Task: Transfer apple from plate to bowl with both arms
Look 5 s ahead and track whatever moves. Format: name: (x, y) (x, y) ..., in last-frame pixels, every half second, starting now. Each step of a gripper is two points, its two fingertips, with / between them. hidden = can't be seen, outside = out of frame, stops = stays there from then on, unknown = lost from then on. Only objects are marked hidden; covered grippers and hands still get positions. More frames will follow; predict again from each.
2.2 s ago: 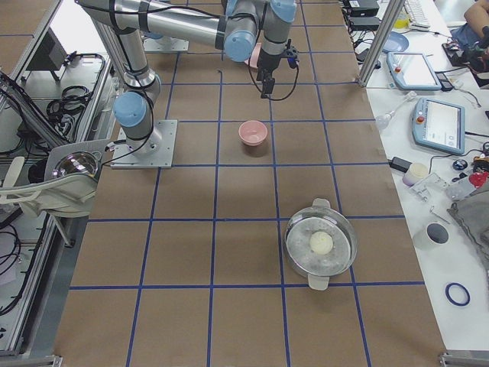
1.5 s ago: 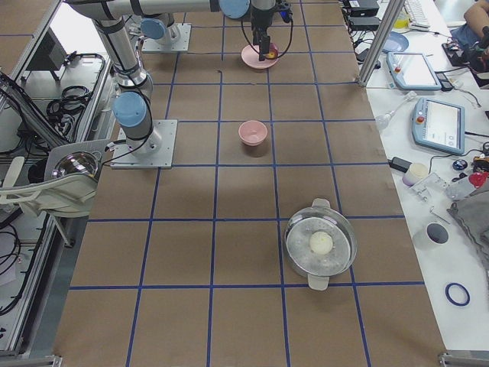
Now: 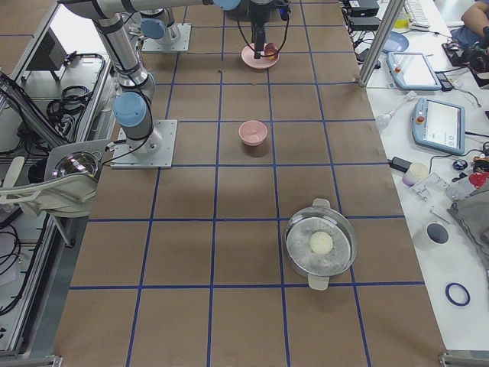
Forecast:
red apple: (270, 50) (270, 50) (270, 50) hidden hidden (270, 50) (270, 50) (271, 48) (273, 38) (274, 28) (274, 19)
pink bowl: (253, 133) (253, 133) (253, 133) (253, 133) (253, 133) (253, 133) (253, 133) (253, 130) (254, 120) (252, 100) (250, 84)
robot's left gripper: outside outside outside (272, 21)/(274, 31) (269, 39)/(272, 48) (270, 45)/(272, 55) (271, 48)/(273, 58) (272, 48)/(274, 55) (274, 38)/(275, 46) (275, 22)/(276, 30) (274, 20)/(275, 28)
robot's right gripper: (255, 44)/(257, 58) (254, 44)/(257, 59) (255, 45)/(258, 60) (256, 56)/(259, 71) (259, 91)/(262, 109) (259, 124)/(262, 142) (257, 134)/(259, 150) (254, 142)/(255, 146) (256, 135)/(256, 136) (256, 106)/(256, 107) (251, 95)/(251, 96)

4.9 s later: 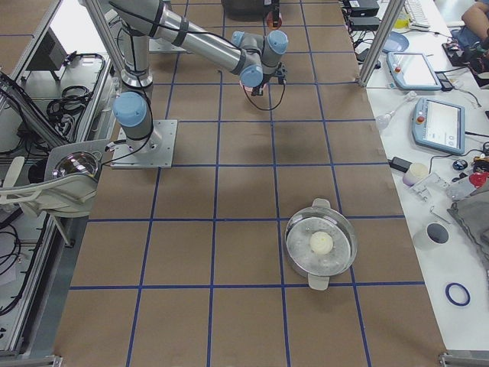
red apple: (274, 19) hidden hidden hidden (257, 63) (254, 69) (252, 77) (249, 85) stops
robot's left gripper: (275, 19)/(276, 28) (273, 23)/(273, 31) (270, 29)/(271, 37) (265, 39)/(267, 46) (260, 56)/(262, 64) (252, 73)/(255, 82) (249, 79)/(252, 88) (249, 72)/(252, 84) (256, 48)/(260, 59) (263, 16)/(266, 26) outside
robot's right gripper: (253, 95)/(253, 95) (249, 97)/(249, 98) (251, 92)/(252, 99) (266, 74)/(268, 89) (261, 61)/(264, 77) (261, 57)/(264, 72) (259, 55)/(262, 70) (258, 51)/(261, 67) stops

